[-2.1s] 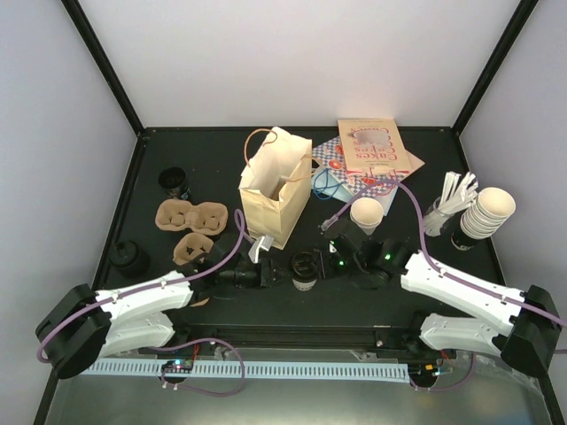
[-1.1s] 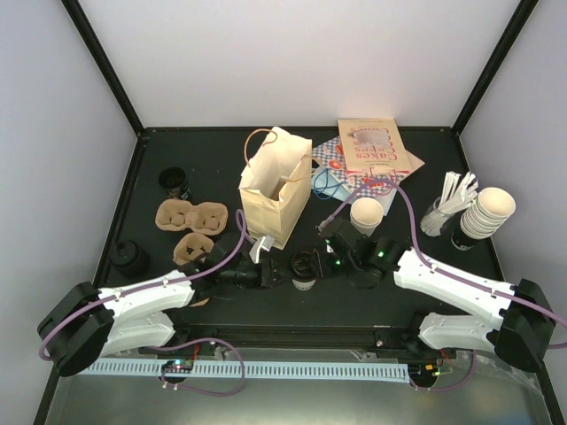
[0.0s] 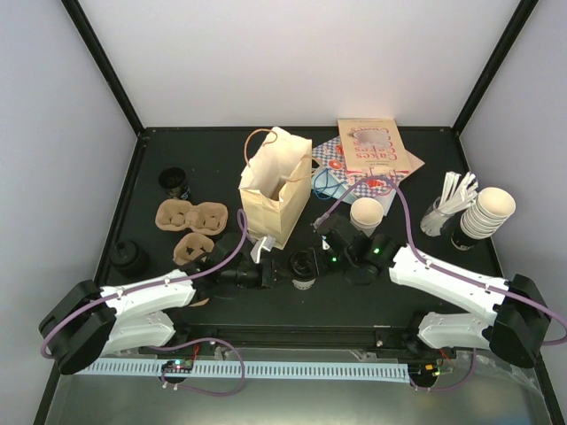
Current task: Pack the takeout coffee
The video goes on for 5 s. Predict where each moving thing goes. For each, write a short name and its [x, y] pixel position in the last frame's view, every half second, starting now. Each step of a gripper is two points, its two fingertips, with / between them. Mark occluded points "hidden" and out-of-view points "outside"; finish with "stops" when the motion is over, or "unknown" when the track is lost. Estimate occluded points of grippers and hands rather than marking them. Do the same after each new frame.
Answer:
robot's left gripper: [289, 278]/[293, 277] [290, 278]/[294, 277] [289, 277]/[294, 276] [286, 271]/[291, 271] [279, 270]/[288, 269] [275, 265]/[284, 265] [270, 263]/[279, 264] stops
robot's right gripper: [305, 262]/[316, 259] [304, 261]/[315, 258] [305, 261]/[316, 258] [310, 263]/[322, 259] [308, 255]/[324, 247] [304, 254]/[317, 237] [299, 273]/[307, 246] [302, 274]/[309, 245] [301, 275]/[307, 248] stops

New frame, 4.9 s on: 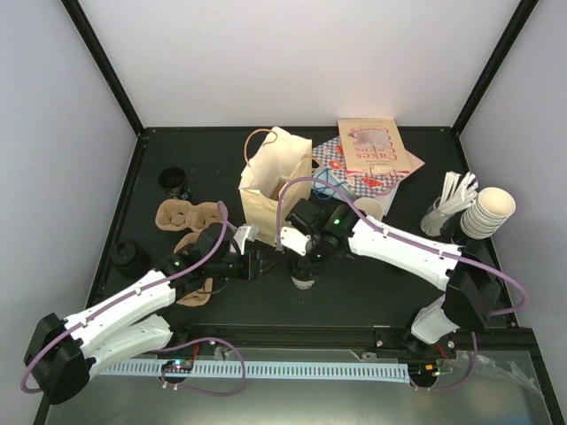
coffee cup with black lid: [303, 270] [304, 272] [308, 266] [312, 259] [317, 252] [318, 251] [323, 241] [335, 225] [351, 209] [342, 208] [322, 222]
cream paper bag with handles: [276, 188] [276, 188] [276, 188] [276, 188] [276, 188] [276, 188] [275, 188] [268, 191] [264, 204] [266, 218] [268, 222]
brown pulp cup carrier: [276, 209] [276, 209] [276, 209] [276, 209] [276, 209] [276, 209] [276, 209] [270, 208] [266, 217] [269, 230] [271, 234]
robot's left gripper: [266, 263]/[276, 264] [266, 263]/[275, 264] [260, 256]/[270, 257] [235, 234]/[252, 235] [202, 198]/[234, 199] [213, 158]/[246, 163] [239, 159]/[256, 162] [244, 167]/[244, 167] [237, 182]/[238, 182] [245, 197]/[245, 197] [246, 198]/[246, 199]
robot's right gripper: [299, 275]/[307, 252] [300, 276]/[310, 254] [303, 270]/[317, 247] [305, 265]/[321, 244] [314, 257]/[333, 237] [316, 256]/[336, 238] [322, 250]/[343, 231] [335, 236]/[359, 216] [354, 219]/[381, 200] [349, 219]/[374, 195] [331, 239]/[349, 211]

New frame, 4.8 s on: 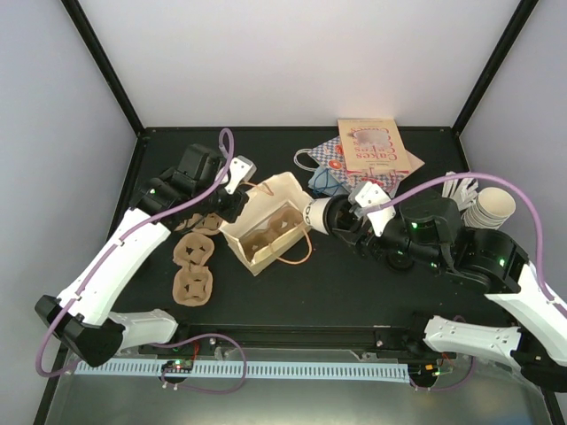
coffee cup with black lid: [326, 215] [319, 229] [321, 226] [329, 206] [296, 212] [299, 235] [291, 268] [290, 260] [289, 260] [289, 265] [289, 269]
cream paper bag with handles: [268, 222] [268, 220] [267, 218] [266, 219] [265, 218] [270, 226] [281, 243] [283, 254] [283, 261] stops
brown pulp cup carrier: [271, 235] [269, 232] [266, 228] [264, 226] [269, 229] [274, 231] [280, 239] [280, 246] [281, 249] stops
robot's left gripper: [247, 199]/[247, 199] [247, 198]/[247, 198] [247, 194]/[247, 194] [245, 193]/[246, 193] [249, 197]/[249, 197] [255, 201]/[255, 201] [269, 212]/[269, 212] [273, 230]/[274, 230] [274, 235]/[275, 235] stops
robot's right gripper: [335, 230]/[355, 203] [328, 245]/[344, 217] [324, 246]/[340, 217] [340, 223]/[361, 195] [305, 228]/[321, 198] [307, 251]/[320, 221] [299, 289]/[305, 256] [296, 283]/[298, 253] [295, 284]/[292, 256] [294, 282]/[291, 254] [295, 294]/[291, 266]

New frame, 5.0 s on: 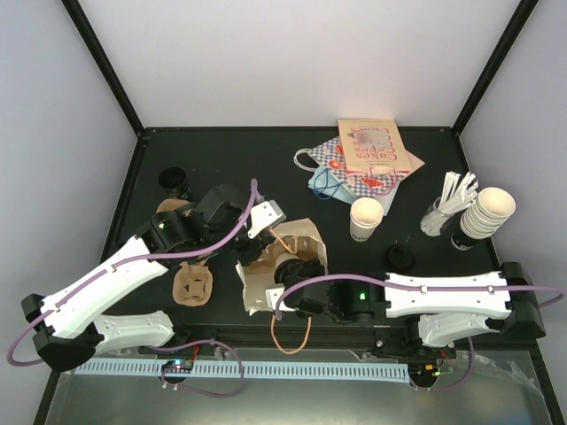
coffee cup with black lid: [289, 269] [290, 274] [290, 278] [289, 280] [288, 280] [288, 279] [285, 276] [279, 277] [276, 273] stops
cream paper bag with handles: [283, 266] [285, 268] [287, 270] [290, 275] stops
robot's left gripper: [273, 239]/[274, 239] [276, 242]/[276, 243] [273, 241]/[280, 253] [248, 211]/[270, 236] [228, 197]/[256, 199] [244, 202]/[266, 201] [248, 213]/[266, 210] [250, 230]/[265, 227] [252, 233]/[265, 230] [253, 234]/[264, 231] [256, 236]/[265, 234]
robot's right gripper: [295, 293]/[290, 266] [296, 302]/[291, 275] [296, 301]/[293, 274] [295, 299]/[292, 273] [294, 298]/[291, 272] [294, 297]/[291, 271] [289, 294]/[286, 269] [283, 294]/[279, 269] [277, 291]/[272, 266] [274, 288]/[269, 264] [271, 285]/[266, 261]

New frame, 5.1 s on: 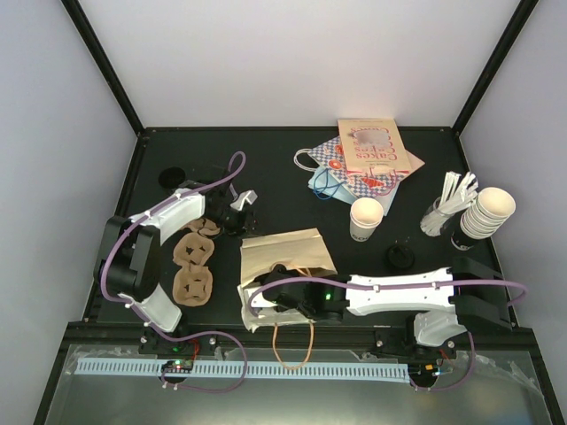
cream paper bag with handles: [287, 279] [289, 281] [289, 280] [291, 282] [291, 268] [292, 257] [292, 257] [293, 258] [290, 259] stops
robot's left gripper: [256, 236]/[265, 234] [258, 239]/[266, 238] [260, 241]/[267, 239] [270, 249]/[277, 248] [265, 234]/[281, 230] [245, 204]/[263, 200] [231, 205]/[251, 204] [230, 201]/[248, 201] [225, 216]/[243, 214] [224, 232]/[242, 228] [231, 240]/[247, 235]
robot's right gripper: [271, 286]/[267, 262] [273, 287]/[268, 262] [272, 286]/[268, 261] [277, 292]/[272, 265] [281, 285]/[279, 258] [280, 279]/[279, 253] [281, 280]/[279, 254] [284, 283]/[282, 256] [280, 281]/[278, 255] stops

